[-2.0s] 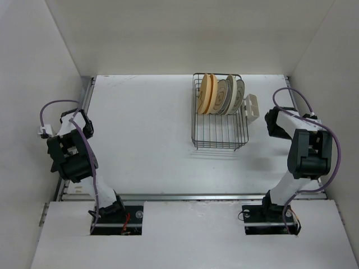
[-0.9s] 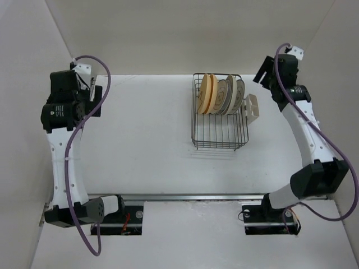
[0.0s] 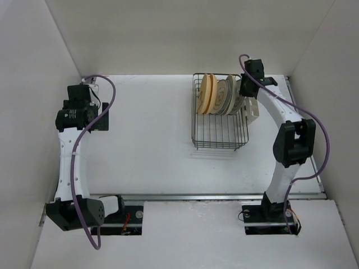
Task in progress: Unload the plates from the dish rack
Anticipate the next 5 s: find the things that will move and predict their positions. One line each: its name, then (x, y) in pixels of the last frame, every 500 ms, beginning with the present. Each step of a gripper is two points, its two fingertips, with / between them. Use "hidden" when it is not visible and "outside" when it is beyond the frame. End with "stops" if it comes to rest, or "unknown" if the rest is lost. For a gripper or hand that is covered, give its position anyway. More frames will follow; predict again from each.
white plate with thin dark rim: (237, 97) (247, 53) (178, 117) (151, 136) (142, 130) stops
robot's left gripper: (75, 125)/(101, 126) (90, 124)/(114, 125) (126, 117)/(139, 116) (138, 131)/(140, 131) (132, 128)/(133, 128) (127, 126)/(130, 125) (121, 134)/(130, 131) (114, 134)/(126, 131) (112, 134)/(124, 132) (110, 132)/(122, 129) (109, 132)/(122, 129)
robot's right gripper: (244, 93)/(244, 93) (257, 54)/(257, 54) (172, 120)/(172, 120) (158, 125)/(158, 125) (170, 96)/(184, 95) (228, 78)/(239, 80) (231, 82)/(240, 83) (234, 83)/(238, 84) stops

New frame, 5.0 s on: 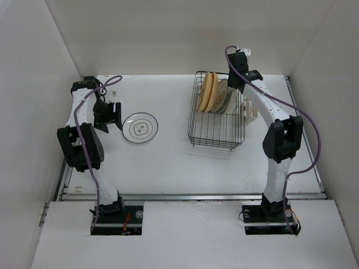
cream plate: (231, 95) (232, 95) (234, 95) (225, 87) (207, 75) (177, 110) (163, 160) (169, 170) stops
robot's left gripper: (109, 132)/(122, 129) (109, 132)/(122, 130) (109, 132)/(122, 130) (109, 132)/(122, 130) (109, 130)/(122, 127) (97, 131)/(109, 127) (90, 131)/(103, 126) stops
robot's right gripper: (235, 82)/(239, 83) (235, 81)/(243, 82) (240, 82)/(240, 82) (243, 80)/(244, 80) (266, 53)/(267, 53) (185, 89)/(185, 89) (167, 150)/(169, 148) (167, 138)/(174, 133) (175, 128)/(184, 124) (196, 113)/(208, 110) (238, 77)/(248, 81)

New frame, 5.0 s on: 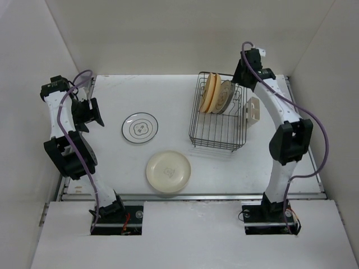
white plate with green lettered band: (227, 97) (228, 97) (233, 90) (238, 70) (176, 108) (152, 125) (151, 122) (153, 120) (145, 121) (137, 121) (141, 127)
robot's left gripper: (90, 131)/(103, 125) (88, 132)/(102, 127) (89, 129)/(108, 122) (109, 117)/(126, 118) (129, 110)/(143, 113) (140, 125)/(143, 125) (130, 122)/(143, 126) (128, 120)/(141, 125) (142, 124)/(142, 124) (126, 124)/(127, 124) (122, 132)/(136, 129)
robot's right gripper: (237, 80)/(247, 83) (236, 89)/(236, 89) (243, 79)/(243, 79) (254, 60)/(254, 61) (178, 91)/(178, 90) (157, 110)/(157, 110) (158, 108)/(158, 108) (161, 106)/(161, 106) (161, 107)/(161, 107) (163, 99)/(174, 97) (178, 84)/(194, 82)

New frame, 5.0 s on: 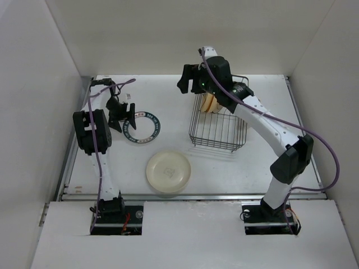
white plate with thin dark rim: (222, 96) (222, 96) (222, 96) (225, 87) (204, 64) (155, 123) (153, 122) (139, 121) (141, 125) (143, 127) (143, 127)
robot's left gripper: (122, 132)/(136, 129) (111, 124)/(128, 123) (103, 121)/(123, 120) (107, 122)/(127, 121) (120, 118)/(137, 118) (125, 121)/(142, 122) (139, 124)/(140, 124) (127, 123)/(128, 123) (119, 126)/(134, 124) (107, 119)/(127, 118) (107, 122)/(127, 121)
robot's right gripper: (179, 84)/(194, 82) (225, 79)/(238, 84) (227, 97)/(229, 98) (234, 82)/(236, 83) (203, 66)/(204, 66) (159, 120)/(159, 120) (156, 120)/(157, 119) (160, 108)/(173, 105) (178, 87)/(196, 86) (215, 83)/(229, 87) (216, 93)/(222, 95)

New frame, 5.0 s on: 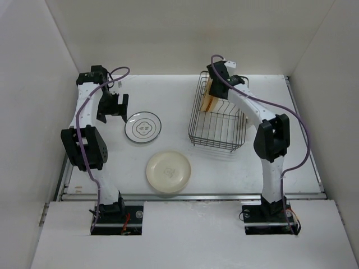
yellow plate: (215, 93) (217, 86) hidden (169, 159) (168, 168) (167, 170) (167, 170) (167, 170) (167, 170) (167, 170) hidden
yellow plate: (209, 92) (209, 92) (209, 92) (209, 92) (209, 92) (209, 92) (209, 92) (209, 88) (198, 81) (162, 146) (168, 169)
robot's left gripper: (107, 122)/(127, 121) (107, 123)/(127, 122) (106, 123)/(126, 122) (101, 123)/(121, 121) (100, 123)/(121, 121) (100, 123)/(121, 121) (92, 127)/(114, 127) (87, 126)/(110, 126) (87, 126)/(110, 126) (90, 127)/(113, 127) (90, 127)/(113, 127)
robot's right gripper: (216, 93)/(222, 95) (221, 85)/(225, 85) (225, 69)/(229, 69) (174, 143)/(175, 141) (171, 157)/(177, 147) (176, 108)/(194, 100) (204, 80)/(221, 85) (216, 85)/(219, 85) (206, 76)/(209, 76) (166, 147)/(167, 145) (163, 157)/(172, 142)

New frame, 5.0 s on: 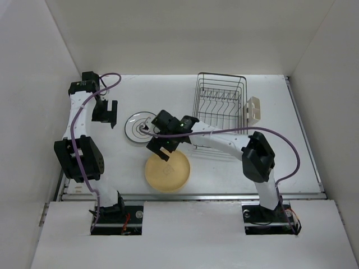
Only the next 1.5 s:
robot's left gripper: (90, 127)/(113, 127) (79, 124)/(102, 125) (67, 127)/(91, 126) (67, 128)/(91, 126)
robot's right gripper: (163, 157)/(172, 142) (233, 76)/(254, 81) (286, 80)/(302, 94) (286, 78)/(302, 93)

